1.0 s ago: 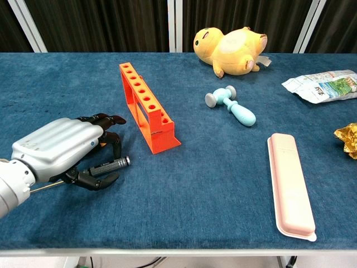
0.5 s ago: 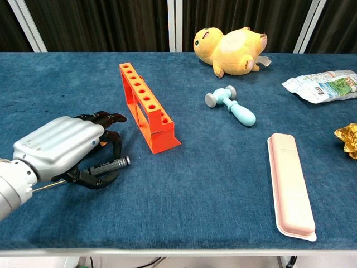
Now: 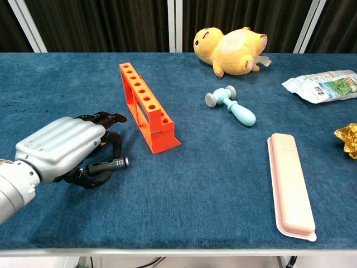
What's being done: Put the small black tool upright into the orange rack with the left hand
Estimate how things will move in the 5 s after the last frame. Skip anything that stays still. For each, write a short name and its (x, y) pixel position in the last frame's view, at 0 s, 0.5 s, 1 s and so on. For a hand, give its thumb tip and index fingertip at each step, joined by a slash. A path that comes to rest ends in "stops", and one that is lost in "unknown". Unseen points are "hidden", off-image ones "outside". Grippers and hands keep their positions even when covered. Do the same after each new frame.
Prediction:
small black screwdriver with silver cap: (94, 169) (93, 163) (84, 130) (90, 80) (120, 37) (134, 26) (132, 27) (126, 32) (124, 37) (126, 48) (134, 64)
left robot hand, white with black fingers: (110, 174)/(117, 157) (106, 169)/(113, 153) (82, 130)/(91, 112) (78, 61)/(87, 49) (105, 7)/(112, 0) (124, 0)/(129, 0) (122, 2)/(128, 0) (118, 5)/(123, 0) (116, 12)/(122, 6) (121, 31)/(126, 23) (133, 52)/(137, 45)

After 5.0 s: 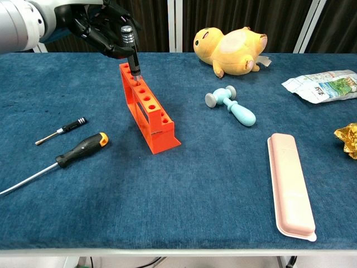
small black screwdriver with silver cap: (134, 64) (136, 69) (135, 69) (133, 70) (133, 70) (133, 70) (133, 70) (133, 70) (135, 70) (139, 69) (139, 69)
left robot hand, white with black fingers: (133, 52)/(137, 45) (136, 58)/(139, 50) (136, 59)/(139, 52) (132, 63)/(136, 55) (137, 67)/(148, 48) (136, 63)/(146, 21) (118, 63)/(122, 35) (111, 63)/(113, 55) (122, 60)/(124, 55) (119, 58)/(122, 50) (86, 55)/(97, 38)

